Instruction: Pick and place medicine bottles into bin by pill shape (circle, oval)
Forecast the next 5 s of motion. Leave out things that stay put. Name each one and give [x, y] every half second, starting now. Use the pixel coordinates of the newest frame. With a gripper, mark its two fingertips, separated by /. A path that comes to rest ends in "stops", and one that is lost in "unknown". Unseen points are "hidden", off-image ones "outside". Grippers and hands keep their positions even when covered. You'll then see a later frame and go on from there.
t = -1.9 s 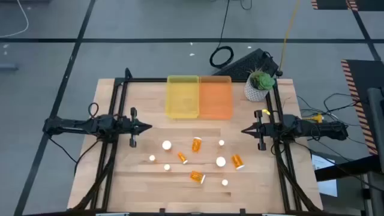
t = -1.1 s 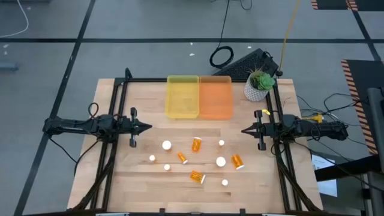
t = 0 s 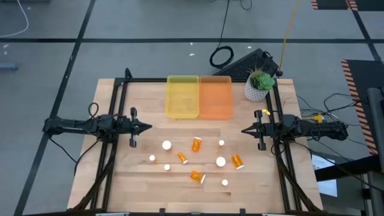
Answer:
robot's left gripper: [153, 127]/[153, 128] [153, 127]/[153, 128] [153, 127]/[153, 128] [153, 127]/[153, 128] [152, 127]/[152, 127] [149, 120]/[149, 120] [144, 109]/[144, 109] [155, 103]/[155, 103] [162, 106]/[162, 106] stops
robot's right gripper: [240, 133]/[240, 133] [240, 133]/[240, 133] [240, 133]/[240, 133] [240, 133]/[240, 133] [240, 133]/[240, 133] [240, 133]/[240, 133] [242, 131]/[242, 131] [242, 131]/[242, 131] [244, 129]/[244, 129] [251, 110]/[251, 110] [237, 106]/[237, 106]

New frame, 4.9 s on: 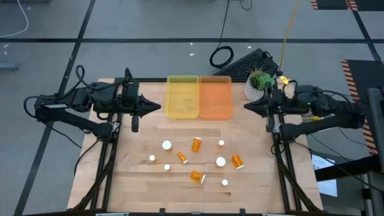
robot's left gripper: [162, 107]/[162, 107] [162, 107]/[162, 107] [162, 107]/[162, 107] [162, 106]/[162, 107] [163, 106]/[163, 107] [165, 120]/[166, 121] [163, 136]/[170, 140] [161, 139]/[172, 146] stops
robot's right gripper: [242, 106]/[242, 106] [232, 103]/[232, 103] [234, 103]/[234, 103] [236, 100]/[236, 100] [228, 99]/[228, 99] [221, 107]/[221, 107] stops

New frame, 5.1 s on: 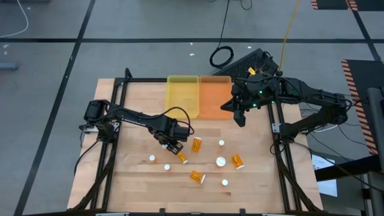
amber pill bottle with white cap: [167, 146] [167, 138] [167, 130] [173, 116] [171, 88] [171, 73] [174, 76] [177, 79] [177, 84] [177, 89] [178, 90]
robot's left gripper: [163, 141]/[169, 146] [163, 141]/[169, 147] [163, 131]/[170, 135] [167, 114]/[174, 116] [168, 86]/[175, 88] [163, 66]/[170, 70] [170, 66]/[176, 71] [174, 76]/[178, 81] [174, 81]/[178, 86] [174, 86]/[178, 91] [174, 84]/[179, 92]
robot's right gripper: [221, 108]/[221, 108] [222, 108]/[222, 108] [231, 108]/[231, 108] [234, 107]/[234, 107] [232, 98]/[232, 98] [222, 96]/[222, 96] stops

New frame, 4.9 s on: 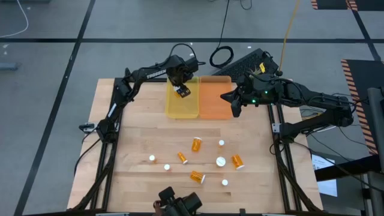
amber pill bottle with white cap: [197, 145] [197, 145] [197, 145] [197, 145] [197, 145] [197, 145] [196, 145] [196, 145] [197, 141] [201, 130] [212, 102]
robot's left gripper: [175, 85]/[179, 92] [173, 82]/[179, 91] [176, 84]/[184, 92] [184, 115]/[194, 122] [189, 133]/[200, 139] [189, 140]/[202, 147] [190, 142]/[202, 148] [192, 141]/[199, 145] [195, 142]/[200, 146] [203, 129]/[209, 133] [214, 94]/[218, 98]
robot's right gripper: [221, 96]/[221, 96] [221, 97]/[221, 97] [233, 98]/[233, 98] [241, 106]/[241, 106] [242, 108]/[242, 108] [244, 110]/[244, 110] [243, 110]/[243, 110] [243, 110]/[243, 110] [243, 110]/[243, 110] [241, 107]/[241, 107] [228, 102]/[227, 101]

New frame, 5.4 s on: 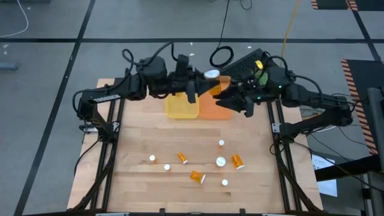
amber pill bottle with white cap: [214, 83] [215, 83] [214, 82] [214, 82] [214, 84] [214, 84] [214, 85] [214, 86] [214, 87] [214, 88] [213, 93]
robot's left gripper: [219, 77]/[221, 82] [219, 77]/[221, 83] [219, 76]/[221, 83] [219, 77]/[221, 84] [219, 80]/[221, 88] [218, 78]/[221, 86] [219, 80]/[221, 87] [219, 80]/[221, 88] [218, 82]/[220, 91] [198, 84]/[201, 96] [190, 92]/[191, 101]
robot's right gripper: [216, 103]/[213, 97] [215, 104]/[211, 97] [213, 97]/[211, 90] [212, 96]/[211, 88] [212, 96]/[211, 88] [212, 97]/[211, 89] [213, 97]/[211, 89] [212, 97]/[211, 90] [212, 97]/[211, 91] [212, 98]/[211, 92] [213, 109]/[212, 103]

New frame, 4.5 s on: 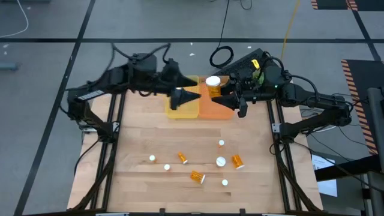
amber pill bottle with white cap: [214, 88] [213, 93] [213, 98] [208, 102] [204, 104] [203, 104] [203, 104] [203, 104] [202, 104] [202, 104] [200, 99]
robot's left gripper: [198, 84]/[201, 96] [190, 92]/[191, 101] [199, 91]/[206, 94] [199, 96]/[210, 95] [194, 99]/[206, 101] [195, 101]/[204, 102] [196, 102]/[203, 103] [197, 102]/[204, 104] [197, 103]/[205, 104] [198, 103]/[204, 104] [197, 99]/[203, 101]
robot's right gripper: [212, 98]/[211, 92] [213, 109]/[212, 103] [213, 108]/[214, 102] [208, 109]/[210, 101] [205, 112]/[207, 105] [205, 111]/[207, 104] [205, 111]/[207, 104] [205, 111]/[207, 104] [203, 110]/[205, 103] [203, 110]/[205, 103] [212, 118]/[217, 105]

